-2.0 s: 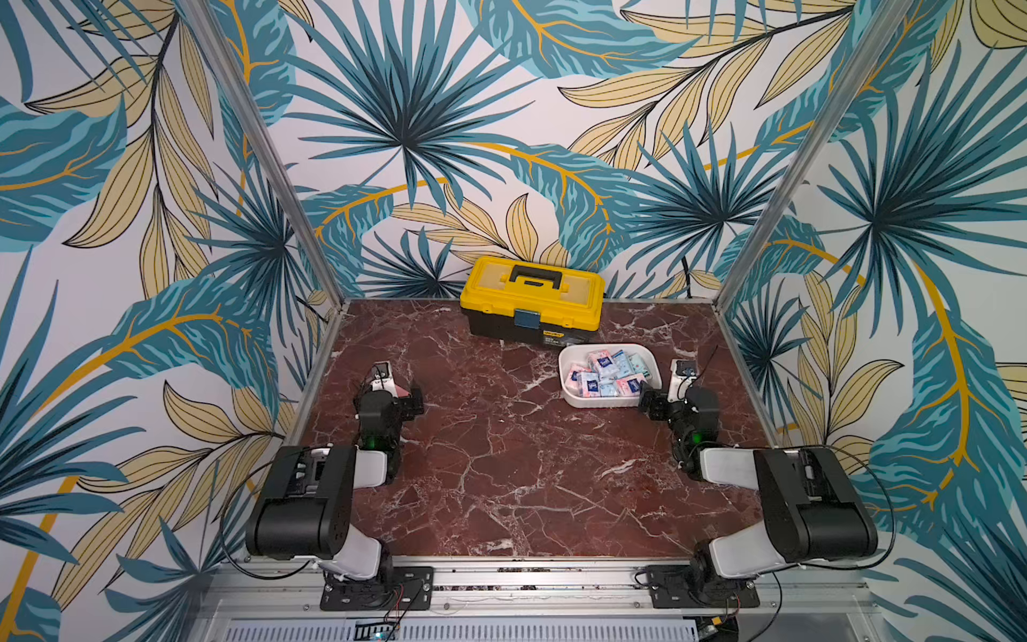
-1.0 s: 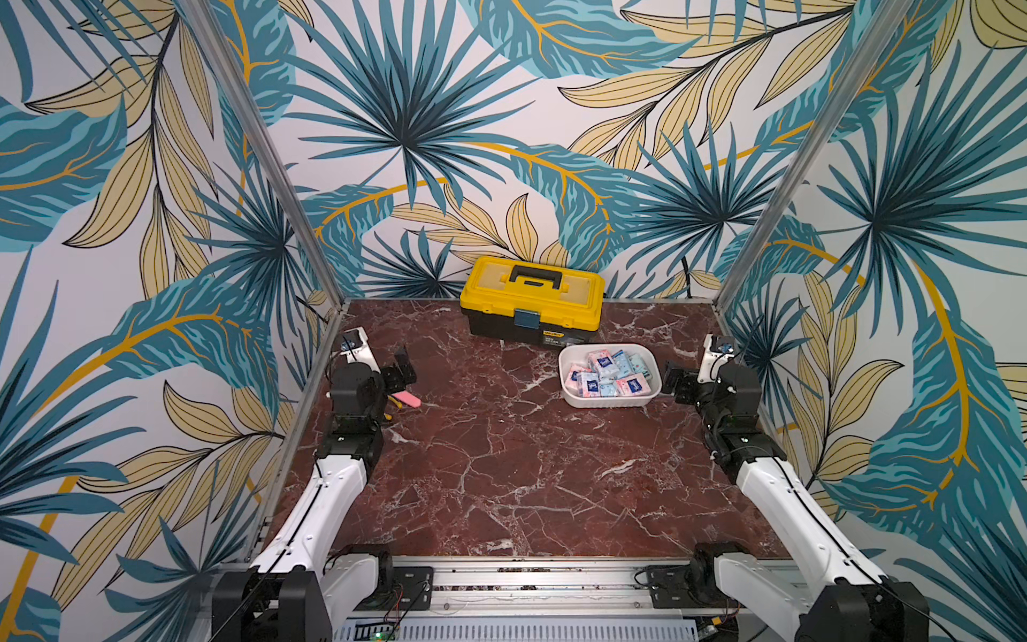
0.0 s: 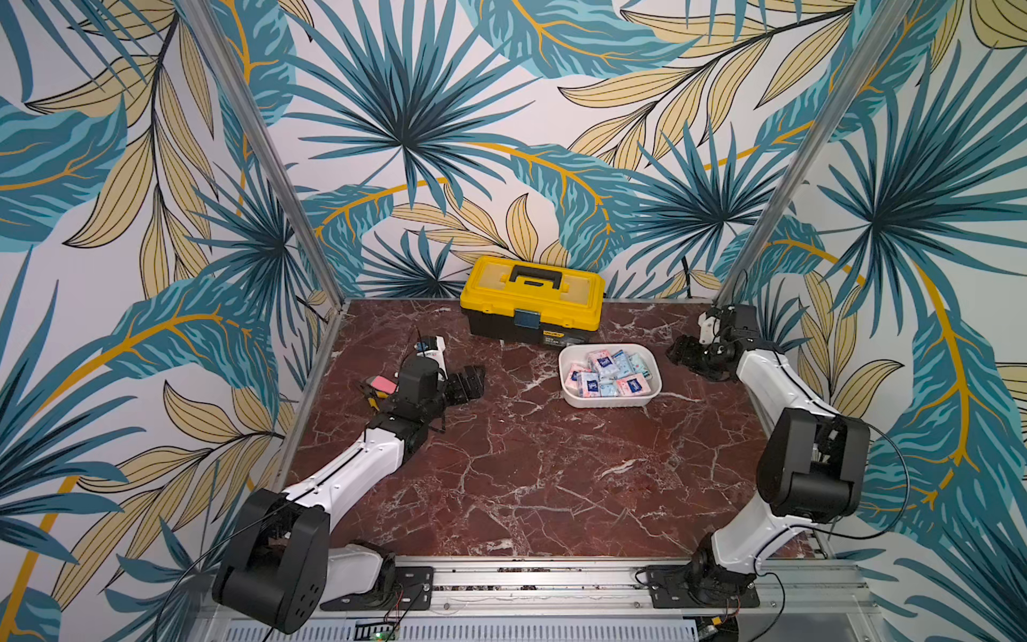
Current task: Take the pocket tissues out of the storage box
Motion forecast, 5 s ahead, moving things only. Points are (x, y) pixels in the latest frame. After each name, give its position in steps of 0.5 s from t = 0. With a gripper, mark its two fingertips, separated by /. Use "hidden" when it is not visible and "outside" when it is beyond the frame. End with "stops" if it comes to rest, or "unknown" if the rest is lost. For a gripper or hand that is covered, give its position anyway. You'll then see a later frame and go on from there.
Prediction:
white storage box: (610, 374) (610, 374) (611, 375) (605, 378) (583, 391) (549, 387) (532, 388) stops
pink tissue pack: (591, 385) (591, 385) (591, 385) (584, 386) (561, 399) (527, 397) (510, 398) (507, 396) (507, 396) hidden hidden
pink tissue pack: (578, 376) (578, 376) (578, 375) (573, 375) (553, 387) (519, 384) (502, 384) (501, 384) hidden hidden hidden
pink tissue pack: (603, 363) (604, 363) (604, 363) (600, 365) (580, 379) (547, 376) (529, 377) stops
light blue tissue pack: (623, 364) (623, 364) (624, 365) (620, 368) (601, 380) (567, 377) (548, 378) stops
robot's left gripper: (449, 375)/(483, 368) (451, 382)/(485, 374) (451, 385)/(485, 376) (449, 386)/(484, 377) (445, 382)/(480, 373) (444, 386)/(479, 377) (453, 389)/(489, 381) (475, 387)/(513, 388) (487, 384)/(523, 390) (492, 391)/(522, 398) (496, 395)/(518, 400)
robot's right gripper: (666, 353)/(690, 363) (652, 362)/(665, 369) (652, 369)/(655, 370) (650, 374)/(653, 375) (629, 389)/(632, 391) (594, 386)/(597, 388) (575, 387)/(578, 388) (579, 377)/(594, 382) (607, 375)/(645, 383) (619, 382)/(659, 391) (615, 386)/(656, 395)

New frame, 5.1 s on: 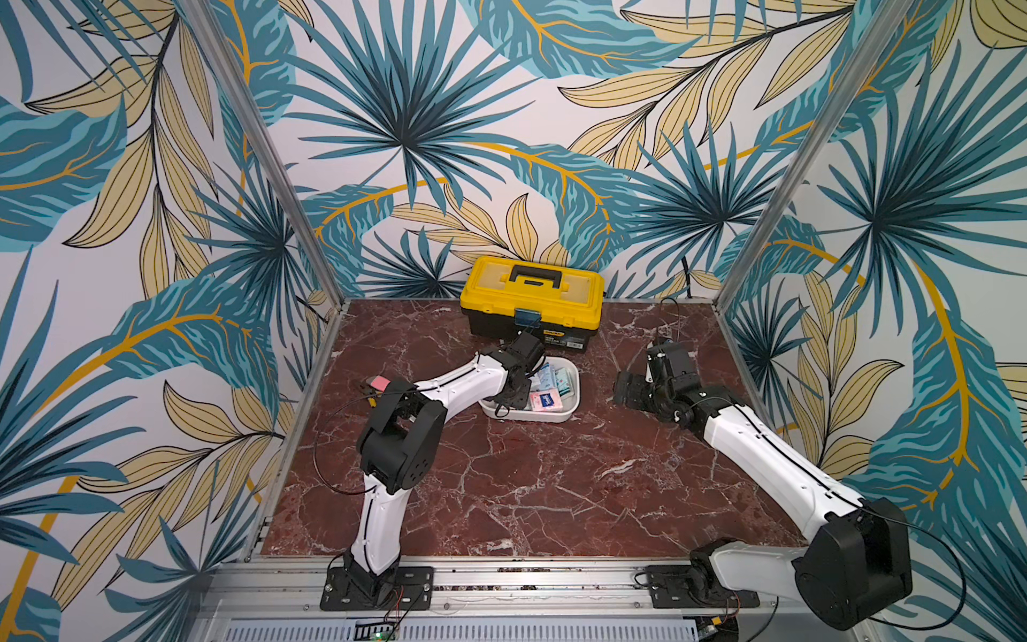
pink tissue pack: hidden hidden (498, 408) (490, 433) (483, 451) stops
robot's left gripper: (497, 395)/(517, 400) (500, 383)/(519, 388) (488, 397)/(508, 401) (471, 436)/(491, 438) (474, 444)/(494, 447) (465, 443)/(496, 446) (457, 413)/(497, 418) (479, 375)/(514, 383) (489, 379)/(516, 390) stops

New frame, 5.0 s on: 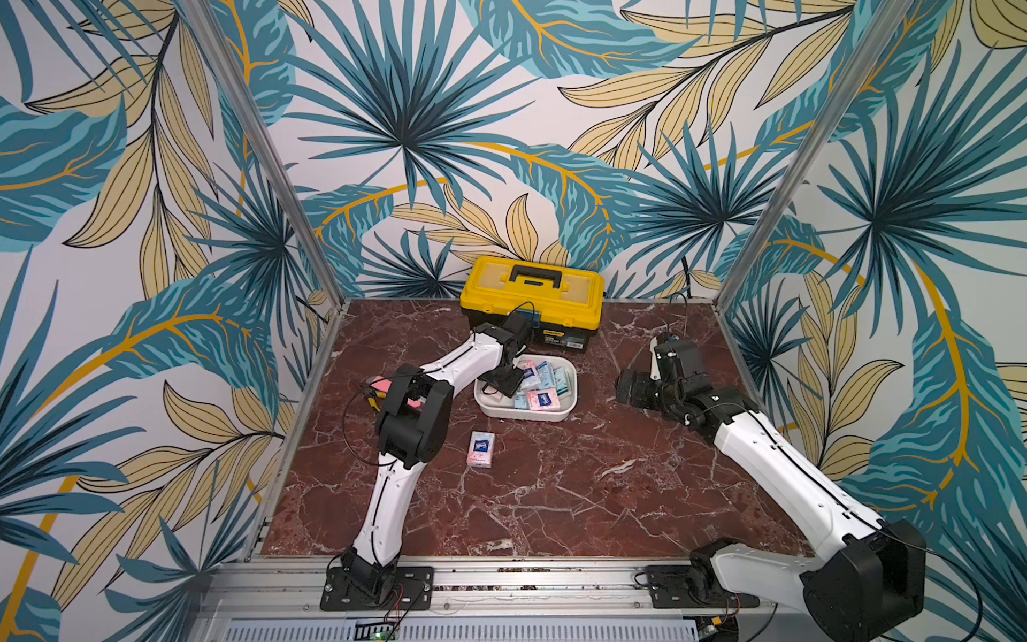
pink tissue pack: (501, 384) (501, 382) hidden (512, 424) (520, 448) stops
robot's left gripper: (490, 380)/(509, 392) (490, 373)/(509, 382) (485, 375)/(506, 379) (507, 421)/(528, 423) (513, 445)/(533, 446) (511, 448)/(534, 448) (508, 447)/(537, 446) (491, 419)/(530, 418) (459, 402)/(503, 398) (445, 399)/(488, 396) (442, 397)/(485, 394)
robot's right gripper: (616, 383)/(657, 390) (616, 382)/(657, 390) (616, 381)/(656, 391) (614, 384)/(653, 395) (617, 390)/(656, 403) (619, 398)/(658, 412) (619, 402)/(659, 414) (602, 388)/(640, 400) (543, 373)/(580, 377) (514, 370)/(547, 369) (514, 377)/(540, 374)

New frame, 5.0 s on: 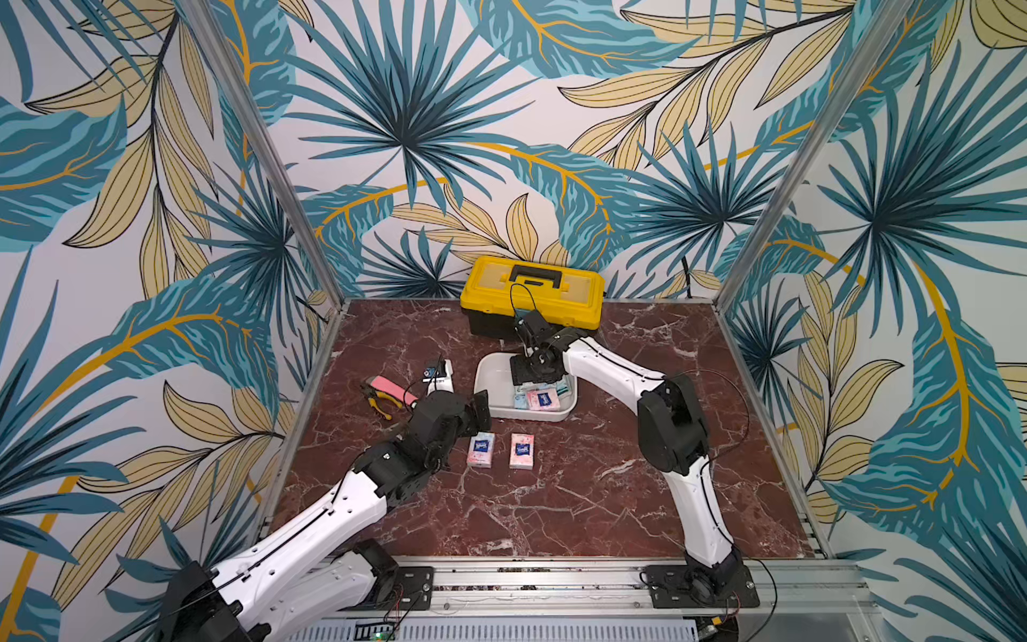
robot's left gripper: (442, 397)/(485, 394) (440, 399)/(483, 395) (445, 394)/(489, 396) (468, 390)/(507, 415) (480, 398)/(512, 433) (484, 399)/(514, 436) (484, 400)/(514, 437) (480, 396)/(512, 431) (464, 394)/(503, 419) (451, 398)/(492, 415) (448, 400)/(490, 416)
robot's right gripper: (514, 377)/(540, 374) (517, 380)/(536, 377) (521, 368)/(541, 366) (541, 399)/(563, 399) (550, 446)/(573, 447) (551, 458)/(574, 459) (548, 461)/(573, 462) (544, 451)/(581, 451) (533, 391)/(570, 388) (531, 373)/(559, 371) (538, 373)/(559, 373)

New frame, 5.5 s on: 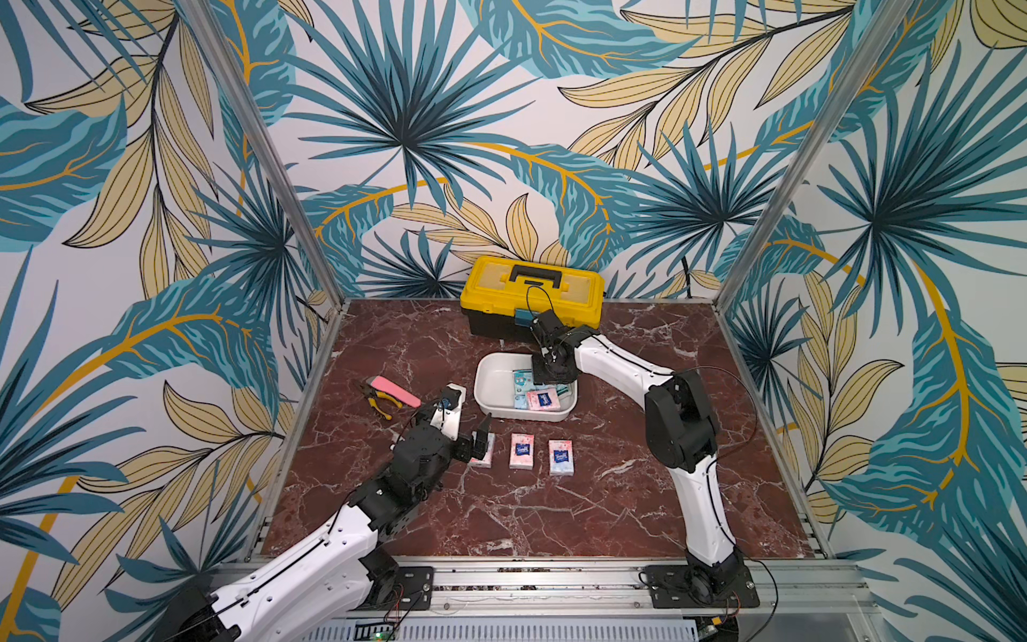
light blue tissue pack: hidden hidden hidden (588, 396) (606, 445) (603, 459) stops
robot's left gripper: (447, 400)/(489, 416) (446, 400)/(489, 415) (440, 401)/(483, 409) (427, 410)/(470, 405) (432, 408)/(474, 403) (439, 405)/(481, 401) (443, 401)/(485, 398) (456, 386)/(498, 381) (483, 377)/(522, 376) (493, 379)/(531, 376) (502, 383)/(538, 383)
robot's right gripper: (536, 378)/(555, 377) (541, 378)/(549, 378) (550, 362)/(558, 362) (589, 396)/(598, 397) (608, 443)/(617, 444) (601, 458)/(609, 459) (596, 458)/(611, 460) (596, 453)/(623, 455) (599, 429)/(639, 434) (611, 424)/(654, 430) (613, 423)/(656, 427)

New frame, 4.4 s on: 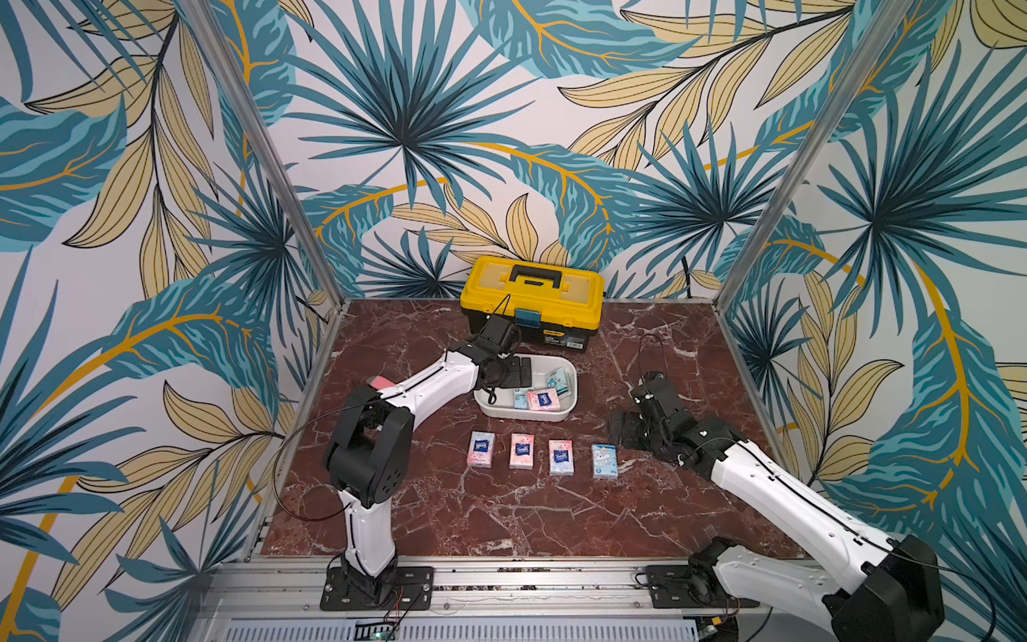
teal tissue pack: (522, 382) hidden hidden hidden hidden hidden hidden hidden (466, 499) stops
robot's left gripper: (491, 379)/(528, 377) (500, 382)/(537, 382) (507, 384)/(536, 385) (510, 383)/(529, 385) (509, 362)/(529, 364) (483, 378)/(504, 380) (455, 422)/(477, 423) (453, 475)/(474, 476) (458, 504)/(478, 504) (454, 505)/(482, 506) (462, 455)/(499, 460)

